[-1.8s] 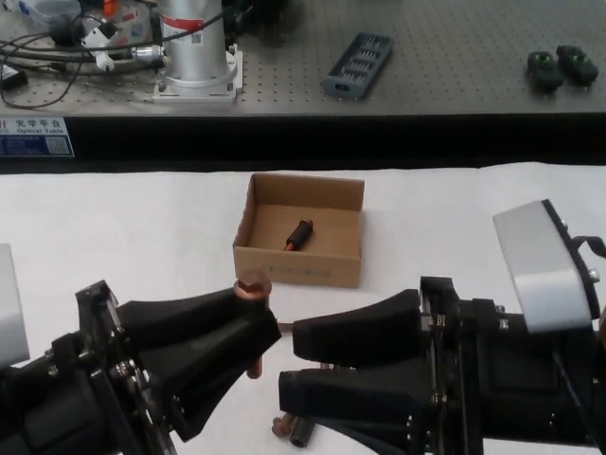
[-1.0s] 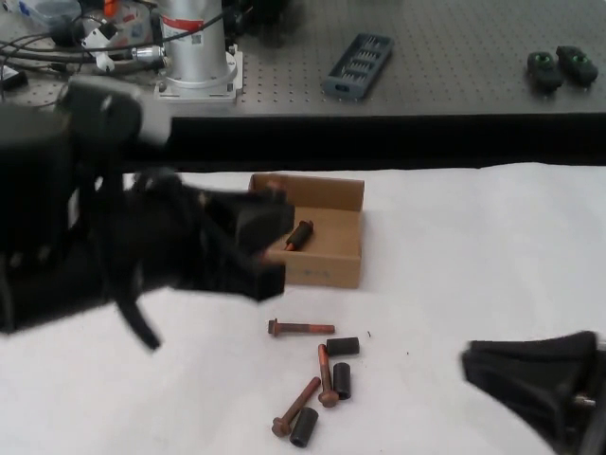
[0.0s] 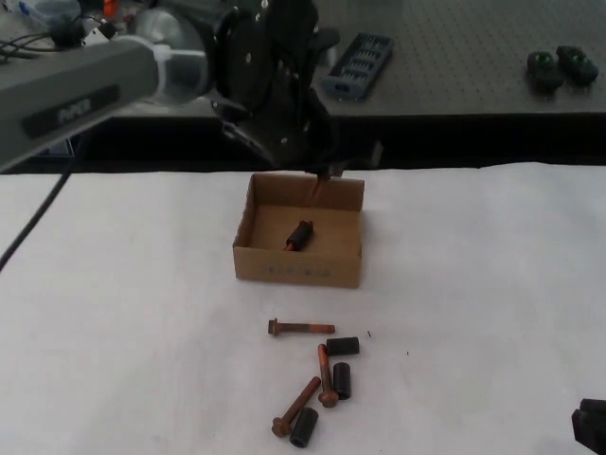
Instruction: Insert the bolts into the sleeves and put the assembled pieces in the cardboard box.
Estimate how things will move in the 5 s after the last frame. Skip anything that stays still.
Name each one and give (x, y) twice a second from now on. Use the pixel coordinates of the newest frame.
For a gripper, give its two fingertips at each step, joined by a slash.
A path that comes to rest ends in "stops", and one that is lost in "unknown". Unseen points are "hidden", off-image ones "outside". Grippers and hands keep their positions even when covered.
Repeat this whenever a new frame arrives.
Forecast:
copper bolt with black sleeve: (323, 179) (279, 218) (283, 236) (284, 236) (285, 236) (285, 236) (285, 235) (285, 235) (285, 235) hidden hidden
left gripper: (317, 165)/(334, 171) (274, 209)/(291, 215) (276, 231)/(294, 236) (269, 228)/(297, 236) (259, 196)/(294, 206) (231, 182)/(265, 194) (197, 193)/(231, 205) (134, 304)/(171, 311) (64, 408)/(97, 415) (52, 453)/(85, 453) (35, 453)/(69, 453)
right gripper: (582, 410)/(574, 425) (583, 412)/(575, 426) (587, 431)/(579, 445) (587, 431)/(579, 445) (586, 428)/(578, 441) (547, 416)/(539, 431) (503, 387)/(496, 403) (438, 294)/(429, 311) (368, 259)/(359, 280) (303, 307)/(299, 337) (301, 311)/(298, 338)

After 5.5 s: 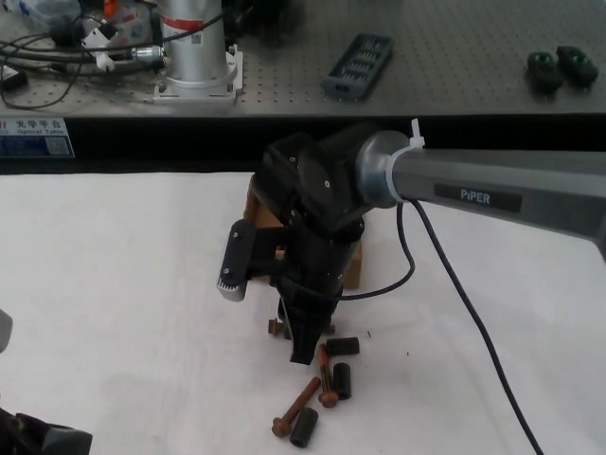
copper bolt: (300, 328) (301, 342) (304, 232) (441, 269) (564, 314) hidden hidden hidden hidden hidden (554, 186)
black sleeve: (304, 428) (304, 428) (304, 428) (304, 428) (304, 428) (304, 428) (304, 428) (303, 428) (306, 433) (359, 378) (446, 261)
black sleeve: (343, 346) (347, 358) stops
left gripper: (19, 453)/(52, 453) (21, 453)/(54, 453) (62, 453)/(90, 453) (168, 432)/(198, 443) (255, 404)/(287, 419) (279, 411)/(312, 423) (283, 427)/(316, 436) (288, 429)/(319, 437) (295, 436)/(321, 443) (349, 376)/(373, 387) (438, 251)/(457, 270)
right gripper: (299, 316)/(296, 339) (298, 332)/(294, 348) (304, 224)/(297, 238) (437, 257)/(428, 272) (561, 304)/(552, 319) outside outside outside outside (588, 238)/(583, 251) (554, 173)/(538, 182)

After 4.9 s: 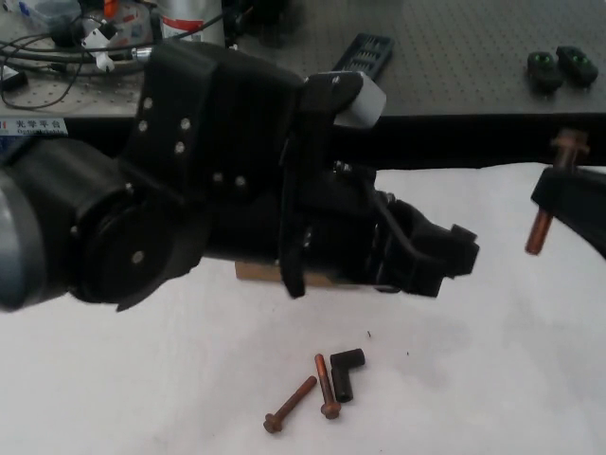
copper bolt: (555, 191) (534, 174) (441, 208) (376, 270) (370, 278) (363, 286) (337, 271) (306, 250) (284, 233) (275, 220) (267, 207)
black sleeve: (457, 250) (398, 297) (349, 326) (354, 351) (356, 354) (358, 356) (336, 313) (307, 259) (286, 222) (278, 209) (270, 197)
left gripper: (450, 242)/(469, 260) (393, 286)/(411, 308) (346, 315)/(362, 341) (348, 341)/(367, 370) (350, 342)/(369, 371) (352, 342)/(371, 372) (332, 300)/(351, 326) (307, 248)/(326, 267) (287, 213)/(306, 227) (275, 204)/(294, 215) (263, 195)/(281, 203)
right gripper: (553, 178)/(538, 187) (537, 160)/(518, 174) (444, 194)/(427, 210) (380, 253)/(362, 277) (374, 261)/(356, 286) (367, 269)/(350, 294) (390, 267)/(377, 289) (421, 263)/(412, 282) (457, 282)/(451, 298) (503, 335)/(496, 352) (548, 389)/(542, 405)

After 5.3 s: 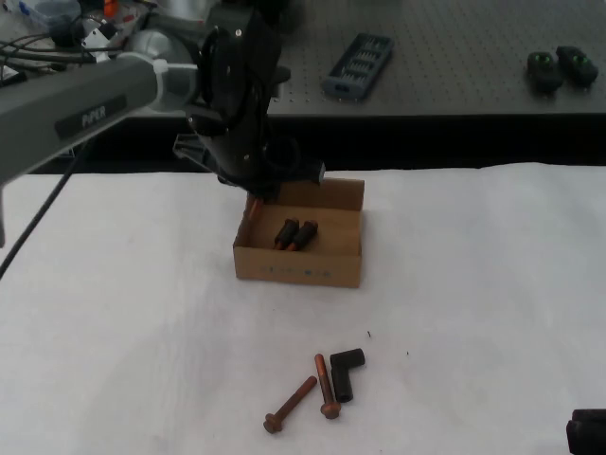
copper bolt with black sleeve: (285, 235) (288, 235) (292, 236) (295, 236) (308, 240) (318, 243) (322, 245) hidden hidden hidden (322, 246)
copper bolt with black sleeve: (302, 238) (306, 239) (310, 241) (313, 243) (326, 249) (334, 253) (336, 253) hidden hidden hidden hidden
copper bolt: (262, 199) (264, 213) (265, 226) (266, 240) stops
black sleeve: (265, 190) (265, 205) (266, 221) (266, 237) stops
left gripper: (256, 190)/(274, 196) (255, 205)/(280, 211) (254, 220)/(286, 227) (254, 235)/(293, 242) (223, 192)/(258, 202) (189, 197)/(222, 208) (120, 292)/(153, 303) (31, 401)/(51, 408) (0, 453)/(0, 453) outside outside
right gripper: (575, 421)/(569, 437) (575, 421)/(569, 437) (575, 422)/(569, 438) (575, 422)/(569, 438) (532, 394)/(524, 409) (468, 344)/(459, 359) (371, 301)/(365, 322) (312, 336)/(317, 362) (305, 379)/(320, 402) (291, 394)/(306, 414) (282, 386)/(292, 404)

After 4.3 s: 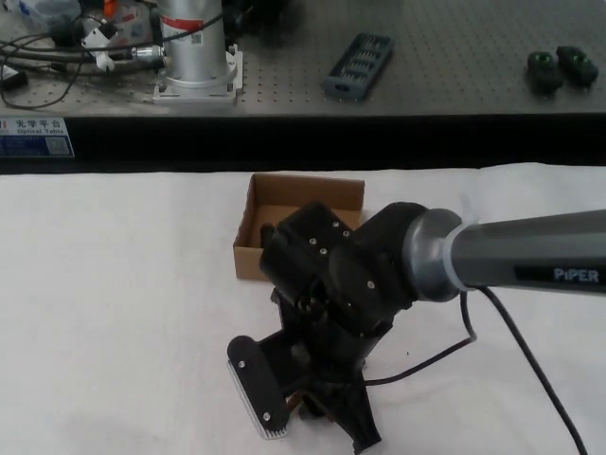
copper bolt: (290, 406) (291, 407) (263, 362) (322, 277) (455, 276) hidden hidden hidden hidden hidden hidden
black sleeve: hidden hidden (347, 358) (347, 358) (347, 358) hidden hidden hidden (343, 357) (338, 326) (328, 293)
left gripper: outside outside (0, 453)/(19, 453) (51, 444)/(73, 453) (178, 358)/(198, 384) (294, 318)/(304, 347) (337, 333)/(343, 361) (342, 341)/(348, 372) (341, 345)/(348, 373) (336, 315)/(342, 338) (327, 280)/(338, 300)
right gripper: (293, 392)/(310, 413) (289, 396)/(302, 415) (266, 354)/(266, 371) (323, 269)/(314, 286) (454, 272)/(443, 290) outside outside outside outside outside outside

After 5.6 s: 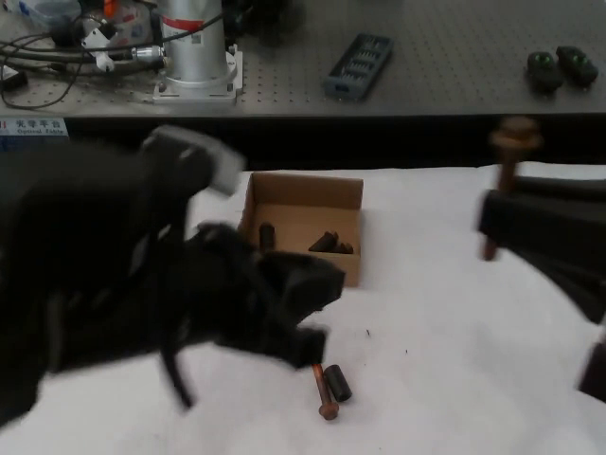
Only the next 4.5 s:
copper bolt: (505, 188) (349, 195) (341, 263) (313, 284) (286, 305) (296, 308) (310, 300) (310, 293) (309, 294) (305, 300)
black sleeve: (317, 284) (293, 383) stops
left gripper: (318, 268)/(338, 283) (292, 366)/(310, 396) stops
right gripper: (508, 191)/(483, 214) (352, 201)/(332, 223) (343, 263)/(324, 285) (316, 284)/(298, 306) (289, 305)/(271, 328) (299, 308)/(282, 330) (313, 301)/(296, 323) (312, 295)/(294, 317) (312, 296)/(294, 318) (309, 300)/(291, 321)

